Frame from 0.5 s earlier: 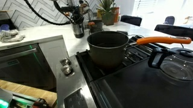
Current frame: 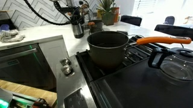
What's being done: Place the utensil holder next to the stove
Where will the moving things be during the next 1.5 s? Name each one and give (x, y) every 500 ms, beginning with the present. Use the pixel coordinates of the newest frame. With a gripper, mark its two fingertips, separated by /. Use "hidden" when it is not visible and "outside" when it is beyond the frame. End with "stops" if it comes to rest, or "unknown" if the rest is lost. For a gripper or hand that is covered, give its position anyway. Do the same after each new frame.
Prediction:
gripper: (82, 28)/(78, 28) (82, 23)/(75, 23) (77, 17)/(70, 17) (58, 3)/(50, 6)

